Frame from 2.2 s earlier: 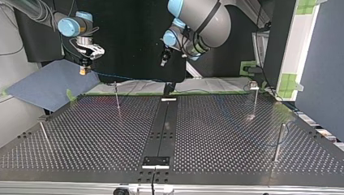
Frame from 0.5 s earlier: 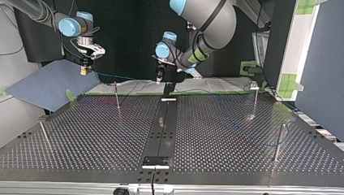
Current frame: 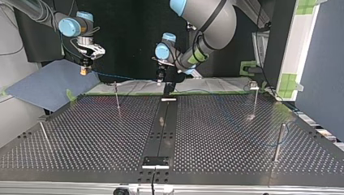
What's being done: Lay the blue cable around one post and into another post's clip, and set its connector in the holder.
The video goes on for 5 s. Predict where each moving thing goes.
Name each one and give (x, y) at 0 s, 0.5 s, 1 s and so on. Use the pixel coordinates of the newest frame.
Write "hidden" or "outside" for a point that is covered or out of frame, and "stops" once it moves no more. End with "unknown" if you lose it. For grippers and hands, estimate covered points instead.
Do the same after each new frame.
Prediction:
blue cable with connector: (217, 99) (217, 99) (217, 99) (217, 99) (217, 100) (216, 99) (216, 99) (213, 100) (208, 103) (210, 102) (214, 100)
robot's left gripper: (159, 83) (159, 83) (158, 84) (158, 84) (158, 85) (155, 83) (148, 81) (141, 78) (127, 70) (134, 78) (144, 85)
robot's right gripper: (86, 71) (86, 71) (86, 71) (86, 71) (86, 71) (84, 71) (76, 73) (72, 75) (72, 79) stops

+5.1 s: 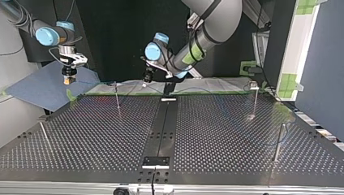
blue cable with connector: (215, 100) (213, 101) (213, 101) (213, 102) (212, 103) (210, 104) (208, 105) (207, 106) (209, 105) (213, 102) (214, 101)
robot's left gripper: (144, 86) (143, 82) (144, 83) (145, 86) (144, 85) (144, 88) (143, 88) (144, 91) (145, 91) (139, 89) (135, 78)

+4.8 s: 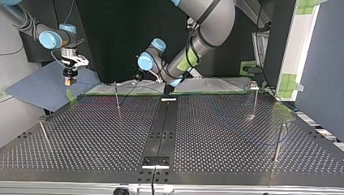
robot's left gripper: (135, 82) (132, 72) (131, 75) (131, 75) (131, 75) (130, 75) (130, 78) (134, 83) (140, 88) (149, 92) (164, 93)

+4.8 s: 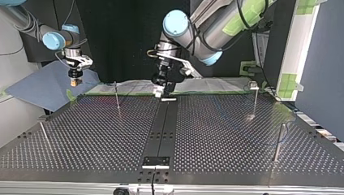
blue cable with connector: (216, 100) (216, 100) (216, 100) (216, 100) (216, 100) (216, 100) (216, 100) (215, 101) (212, 102) (207, 104) (199, 106)
robot's left gripper: (157, 94) (172, 90) (181, 78) (187, 64) (192, 52) (189, 49) (184, 56) (186, 55) (186, 55) (187, 56) (189, 57)
robot's right gripper: (76, 82) (77, 82) (77, 82) (78, 82) (79, 83) (80, 83) (80, 83) (78, 84) (72, 87) (65, 92) (59, 96)

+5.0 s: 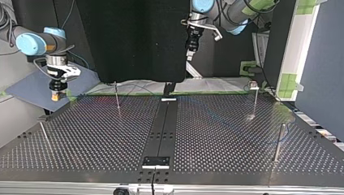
blue cable with connector: (199, 106) (195, 106) (191, 106) stops
robot's left gripper: (189, 57) (191, 58) (193, 58) (193, 58) (194, 58) (195, 58) (195, 58) stops
robot's right gripper: (59, 96) (48, 100) (42, 101) (44, 105) (44, 109) (45, 109) (44, 112) (42, 113) stops

